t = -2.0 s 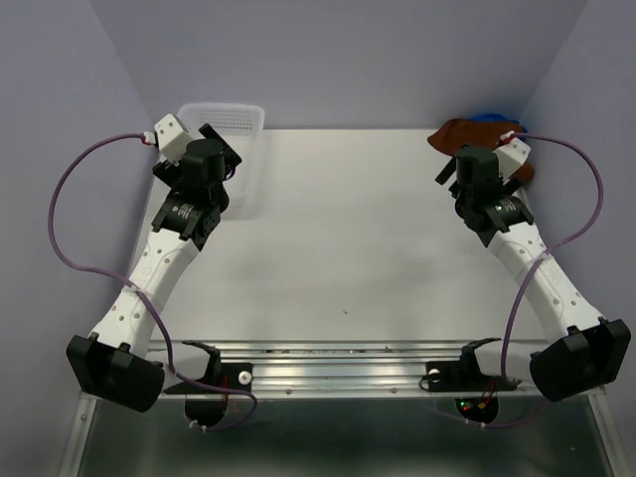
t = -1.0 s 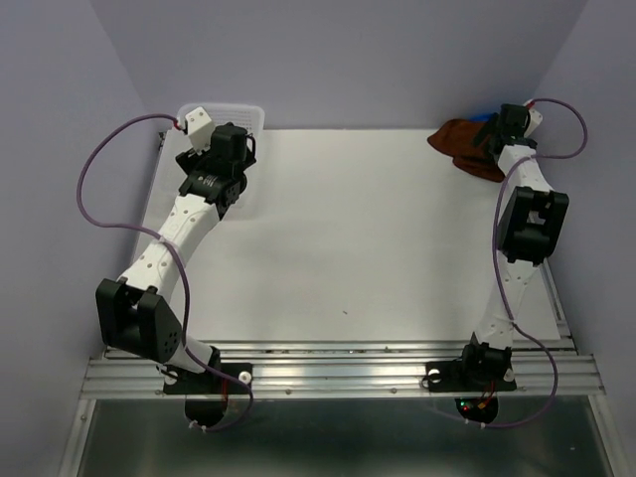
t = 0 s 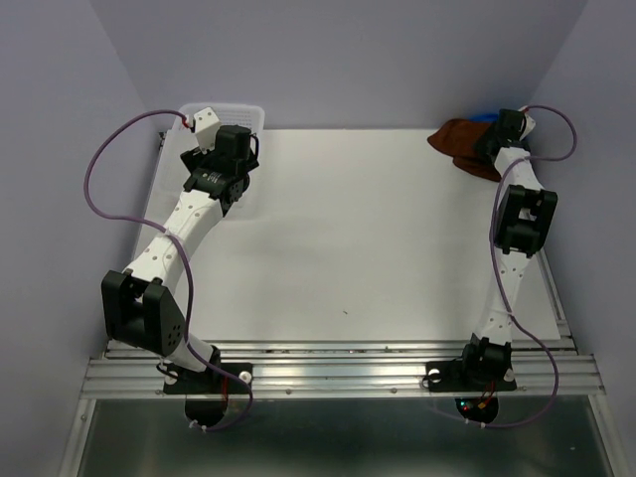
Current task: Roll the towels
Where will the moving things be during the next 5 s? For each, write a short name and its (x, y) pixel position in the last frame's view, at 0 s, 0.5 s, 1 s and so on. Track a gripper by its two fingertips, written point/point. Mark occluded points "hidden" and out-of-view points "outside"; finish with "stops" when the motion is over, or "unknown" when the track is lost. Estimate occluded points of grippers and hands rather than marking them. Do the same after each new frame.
brown towel: (481, 147) (481, 147) (486, 147) (451, 126) (334, 114) (348, 219) (347, 227) (347, 227) (347, 227) (347, 227) (333, 232)
robot's left gripper: (208, 174)/(239, 158) (207, 173)/(238, 156) (207, 172)/(238, 155) (204, 167)/(236, 148) (191, 165)/(222, 143) (189, 179)/(217, 153) (220, 239)/(248, 219) (242, 273)/(266, 252) (254, 263)/(268, 253) (263, 255)/(268, 253) (249, 259)/(249, 259)
robot's right gripper: (479, 150)/(492, 160) (485, 155)/(485, 155) (500, 127)/(500, 127) (469, 80)/(469, 80) (371, 41)/(371, 41) (426, 191)/(453, 203) (434, 185)/(464, 197) (420, 191)/(450, 200) (420, 191)/(450, 201) (422, 191)/(453, 201) (415, 203)/(447, 209)

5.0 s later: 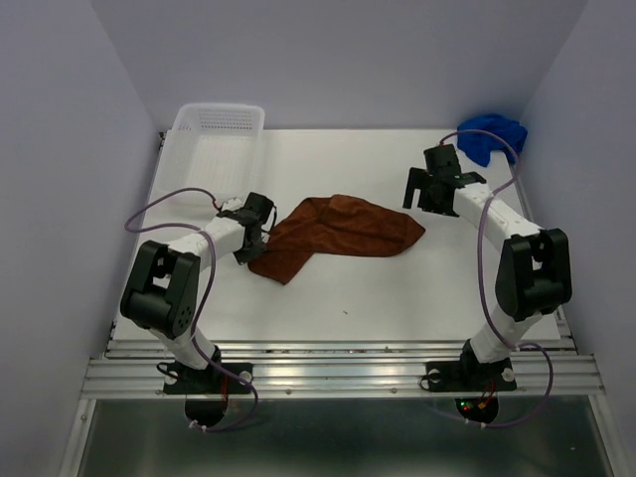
brown towel: (332, 233) (326, 234) (326, 234) (326, 234) (325, 233) (328, 221) (336, 197) (345, 178) (368, 216) (375, 236) (374, 211)
robot's left gripper: (248, 259)/(248, 259) (238, 252)/(238, 252) (238, 252)/(238, 252) (239, 252)/(239, 252) (240, 252)/(240, 252) (238, 247)/(238, 247) (225, 207)/(225, 207) (197, 152)/(197, 152) (205, 175)/(205, 175) (249, 184)/(249, 184) (273, 163)/(273, 163)
robot's right gripper: (413, 205)/(446, 211) (417, 217)/(447, 228) (413, 226)/(443, 237) (413, 235)/(437, 243) (416, 236)/(426, 239) (420, 228)/(420, 228) (460, 172)/(460, 172) (515, 138)/(515, 138) (558, 179)/(558, 179) (518, 195)/(518, 195) (485, 182)/(485, 182)

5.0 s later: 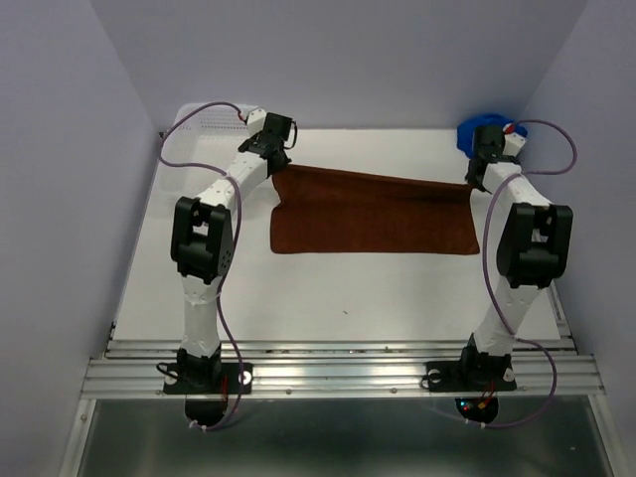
brown towel: (374, 213) (378, 196) (378, 208) (378, 210) (379, 212) stops
robot's left gripper: (273, 165)/(273, 165) (277, 153)/(277, 153) (277, 182)/(277, 182) (275, 186)/(275, 186) (276, 189)/(276, 189) (276, 201)/(276, 201) (278, 211)/(278, 211) (280, 216)/(280, 216) (279, 223)/(281, 223) (259, 231)/(283, 228) (262, 204)/(293, 199)
robot's right gripper: (486, 185)/(486, 185) (488, 163)/(488, 163) (487, 184)/(487, 184) (491, 194)/(491, 194) (496, 197)/(496, 197) (496, 205)/(496, 205) (496, 210)/(496, 210) (495, 219)/(495, 219) (492, 224)/(494, 224) (491, 221)/(518, 240) (448, 198)/(480, 208)

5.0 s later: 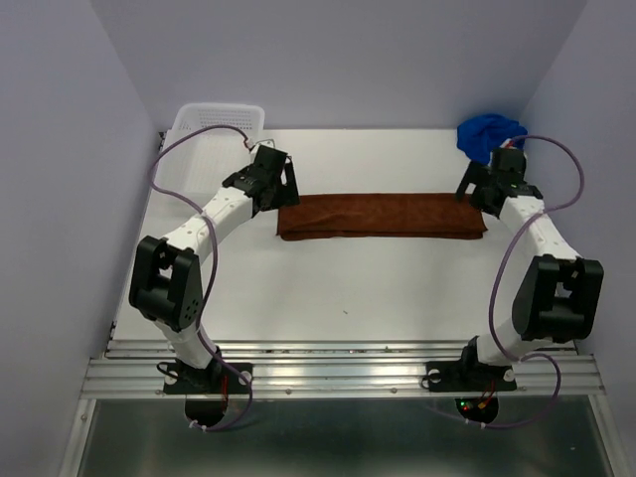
brown towel: (381, 216) (380, 216) (378, 217) (377, 219) (373, 218) (371, 219) (371, 219) (371, 219) (372, 220) (385, 220) (400, 220)
robot's left gripper: (260, 206)/(291, 200) (295, 198)/(323, 193) (293, 209)/(321, 204) (292, 210)/(319, 204) (287, 209)/(314, 203) (271, 205)/(300, 198) (260, 208)/(289, 200) (257, 207)/(287, 198) (255, 208)/(285, 198) (266, 211)/(295, 202) (283, 228)/(307, 223)
robot's right gripper: (458, 197)/(489, 210) (360, 224)/(384, 215) (358, 239)/(380, 228) (362, 248)/(384, 236) (374, 244)/(401, 235) (446, 203)/(477, 214) (460, 209)/(489, 219) (461, 219)/(481, 226) (467, 223)/(469, 224) (485, 222)/(487, 223) (498, 216)/(500, 216)

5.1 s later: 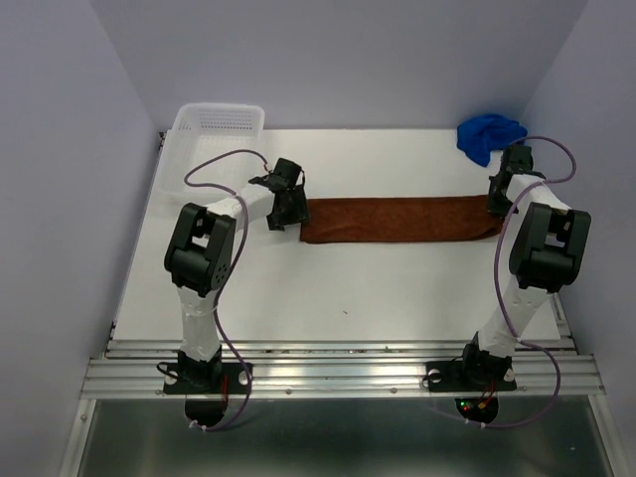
brown towel: (401, 220) (402, 219) (401, 218) (384, 217) (370, 216) (363, 216) (359, 217) (357, 217) (353, 218) (352, 218) (348, 219)
robot's left gripper: (285, 228)/(306, 223) (298, 225)/(304, 223) (304, 223)/(304, 222) (304, 222)/(304, 222) (304, 222)/(304, 222) (304, 222)/(304, 222) (303, 222)/(303, 222) (303, 222)/(303, 222) (303, 222)/(303, 222) (303, 221)/(303, 221) (294, 223)/(298, 222)
robot's right gripper: (498, 216)/(500, 216) (497, 214)/(499, 215) (495, 200)/(496, 200) (447, 179)/(449, 179) (385, 177)/(387, 177) (361, 179)/(363, 178) (350, 185)/(351, 184) (340, 190)/(342, 190) (332, 195)/(334, 195) (326, 202)/(328, 202) (316, 213)/(318, 212)

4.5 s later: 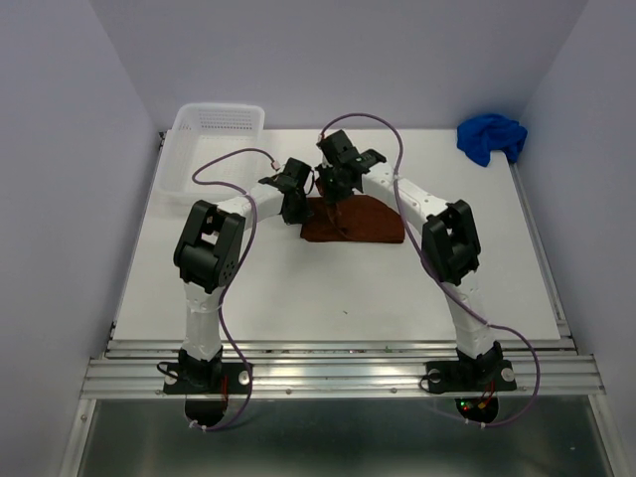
brown towel: (352, 218) (347, 219) (343, 220) (343, 220) (343, 220) (343, 220) (343, 220) (343, 220) (340, 221) stops
robot's left gripper: (303, 221)/(303, 221) (293, 223)/(297, 222) (279, 223)/(287, 220) (269, 217)/(283, 211) (293, 209)/(319, 202) (293, 228)/(313, 223) (303, 231)/(303, 231) (298, 231)/(298, 231) (287, 235)/(293, 233) (274, 219)/(303, 211) (297, 209)/(325, 202)
robot's right gripper: (326, 203)/(327, 202) (316, 214)/(317, 213) (298, 220)/(310, 218) (292, 202)/(318, 196) (350, 189)/(379, 191) (357, 189)/(386, 192) (359, 193)/(388, 196) (360, 196)/(389, 197) (359, 197)/(388, 198) (353, 199)/(380, 198) (354, 202)/(379, 206)

